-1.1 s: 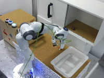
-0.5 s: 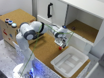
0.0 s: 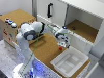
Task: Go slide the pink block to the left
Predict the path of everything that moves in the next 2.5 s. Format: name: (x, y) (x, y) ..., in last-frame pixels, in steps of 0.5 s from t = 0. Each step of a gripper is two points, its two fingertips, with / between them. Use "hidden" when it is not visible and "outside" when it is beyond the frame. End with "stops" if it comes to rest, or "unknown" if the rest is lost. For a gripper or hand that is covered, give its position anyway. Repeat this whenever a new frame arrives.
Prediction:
pinkish-red block: (60, 48) (60, 48) (60, 48) (59, 47) (55, 46) (52, 45)
gripper: (65, 46)/(60, 44) (65, 47)/(62, 46) (63, 47)/(63, 47) (61, 46)/(61, 46) (58, 45)/(58, 45) (55, 44)/(55, 44)

